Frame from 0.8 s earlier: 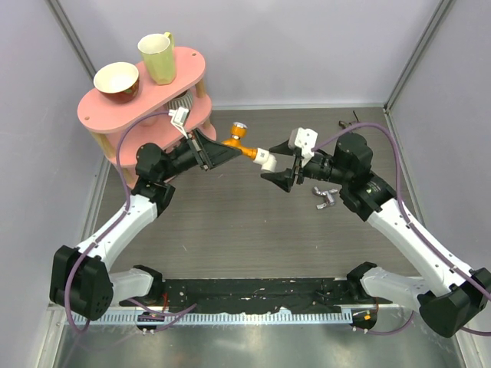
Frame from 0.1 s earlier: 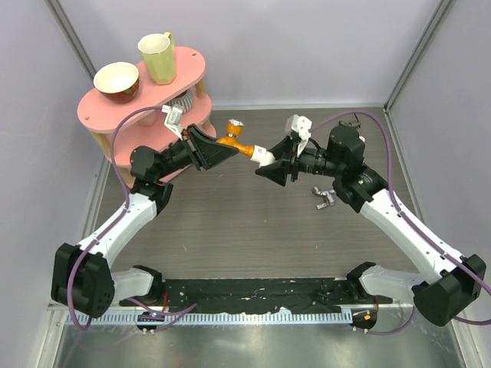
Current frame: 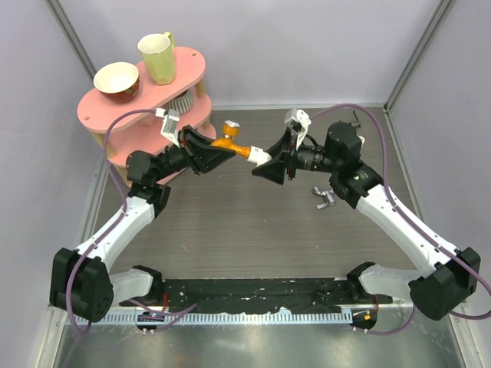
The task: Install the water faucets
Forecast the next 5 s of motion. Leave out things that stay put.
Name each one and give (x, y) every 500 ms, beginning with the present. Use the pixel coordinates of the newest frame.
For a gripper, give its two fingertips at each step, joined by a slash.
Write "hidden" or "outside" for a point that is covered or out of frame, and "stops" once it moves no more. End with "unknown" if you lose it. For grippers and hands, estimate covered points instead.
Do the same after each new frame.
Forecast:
orange faucet: (229, 142) (230, 147) (229, 144) (230, 139) (230, 139) (227, 141) (220, 150) (224, 157) (226, 149) (226, 143) (225, 139)
white elbow pipe fitting: (259, 156) (260, 160) (260, 157) (259, 152) (259, 150) (255, 152) (248, 160) (252, 170) (256, 161) (258, 154) (258, 147)
robot's left gripper: (235, 148)/(236, 152) (232, 152)/(235, 158) (232, 150)/(234, 151) (234, 147)/(236, 146) (235, 147)/(236, 146) (233, 148)/(235, 150) (225, 158)/(227, 166) (224, 158)/(226, 165) (227, 154)/(230, 156) (231, 147)/(232, 148) (232, 148)/(232, 149)
robot's right gripper: (252, 171)/(256, 159) (253, 156)/(256, 153) (268, 159)/(278, 137) (254, 170)/(265, 142) (256, 157)/(263, 142) (253, 161)/(259, 145) (244, 172)/(245, 161) (245, 161)/(245, 152) (264, 157)/(271, 134) (256, 161)/(261, 140) (250, 150)/(251, 141)

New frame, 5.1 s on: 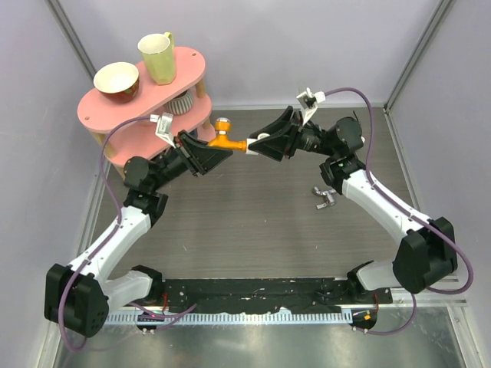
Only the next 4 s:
orange faucet: (224, 138) (226, 162) (230, 166) (252, 182) (261, 187) (255, 189) stops
white elbow pipe fitting: (257, 144) (243, 181) (244, 189) (265, 202) (277, 203) (274, 203) stops
robot's left gripper: (230, 147)/(232, 150) (228, 159)/(229, 166) (228, 161)/(231, 163) (250, 182)/(254, 180) (261, 187)/(270, 178) (226, 186)/(243, 174) (170, 180)/(198, 171) (118, 198)/(149, 186) (102, 213)/(132, 200)
robot's right gripper: (249, 146)/(249, 137) (245, 140)/(244, 140) (265, 136)/(262, 134) (285, 150)/(302, 149) (312, 161)/(337, 160) (325, 162)/(352, 165) (343, 167)/(371, 174) (365, 172)/(397, 182) (380, 189)/(411, 202)

